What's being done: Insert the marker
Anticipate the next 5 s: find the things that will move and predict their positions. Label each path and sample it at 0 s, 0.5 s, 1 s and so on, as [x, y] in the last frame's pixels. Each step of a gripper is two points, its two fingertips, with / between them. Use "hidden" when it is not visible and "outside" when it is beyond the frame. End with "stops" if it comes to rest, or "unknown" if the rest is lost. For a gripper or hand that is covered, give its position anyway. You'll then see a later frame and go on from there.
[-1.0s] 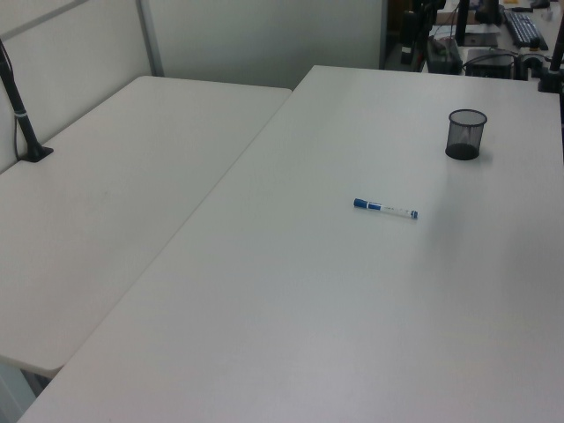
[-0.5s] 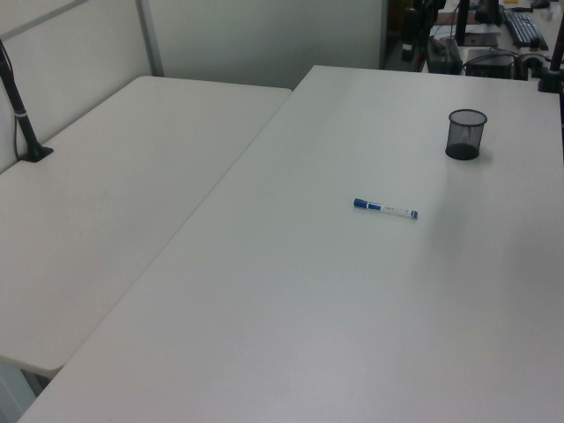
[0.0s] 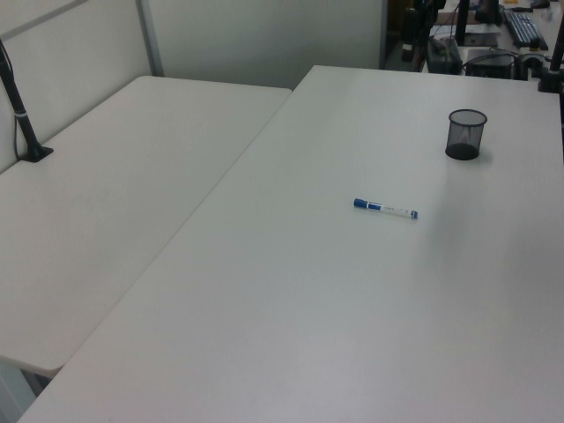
blue and white marker: [385, 209] [385, 209] [385, 209] [385, 209] [384, 210] [401, 132] [441, 98] [455, 99] [454, 101] [453, 109] [458, 124]
gripper: [421, 48]/[407, 61] [410, 68]/[406, 85] [380, 135]/[375, 157] [362, 195]/[353, 216] [360, 206]/[357, 210] [376, 124]/[373, 127] [420, 86]/[418, 89] [435, 88]/[434, 91] [434, 89]/[433, 92] [430, 99]/[428, 102] [433, 94]/[429, 101]

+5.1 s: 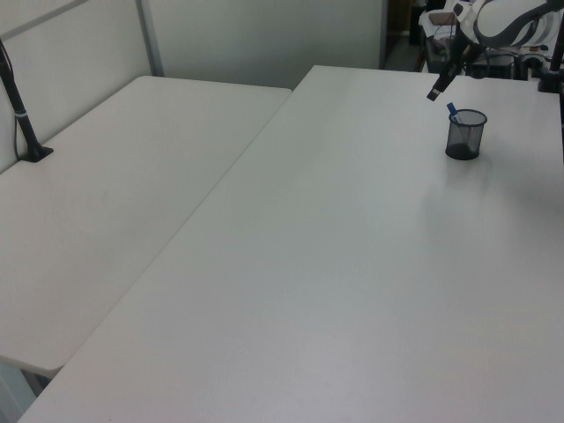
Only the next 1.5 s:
gripper: [436, 90]/[431, 99] [442, 51]/[436, 61] [461, 28]/[455, 33] [440, 44]/[430, 57]

